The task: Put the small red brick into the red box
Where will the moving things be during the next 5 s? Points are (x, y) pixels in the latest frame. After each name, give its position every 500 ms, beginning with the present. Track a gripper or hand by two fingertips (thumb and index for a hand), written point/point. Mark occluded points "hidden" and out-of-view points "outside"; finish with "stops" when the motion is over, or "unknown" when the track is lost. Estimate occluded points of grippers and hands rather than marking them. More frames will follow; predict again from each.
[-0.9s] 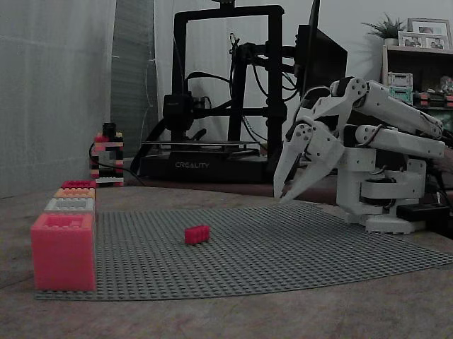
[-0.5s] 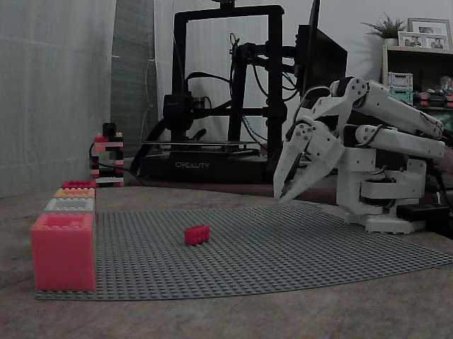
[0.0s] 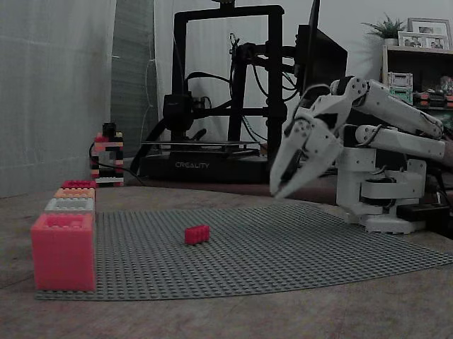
small red brick: (197, 235) (197, 235) (197, 235) (196, 234) (195, 232) (186, 225) (144, 196) (102, 167) (84, 161) (82, 170) hidden
human hand: outside (430, 117)/(426, 122) (427, 114)/(423, 119) (425, 112)/(420, 117) (424, 112)/(419, 117) (423, 112)/(418, 117) (420, 111)/(414, 117) (417, 109)/(411, 117) (416, 109)/(409, 117) stops
gripper: (275, 197)/(275, 197) (226, 165)/(211, 157) (217, 202)/(191, 196) (214, 229)/(188, 225) (209, 241)/(192, 238) (194, 232)/(189, 231) (113, 141)/(110, 137) (93, 146)/(91, 143) (81, 168)/(79, 164) (82, 176)/(79, 173) (81, 180)/(77, 175)

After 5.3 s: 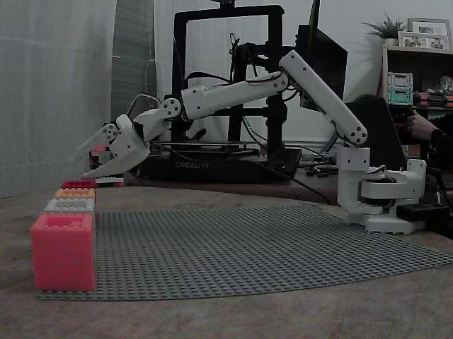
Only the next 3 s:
human hand: (413, 110)/(407, 119) (423, 105)/(414, 114) (432, 100)/(421, 110) outside outside outside outside
gripper: (78, 178)/(72, 169) (79, 176)/(78, 174) (143, 140)/(143, 140) (258, 189)/(258, 189) (279, 202)/(279, 202) stops

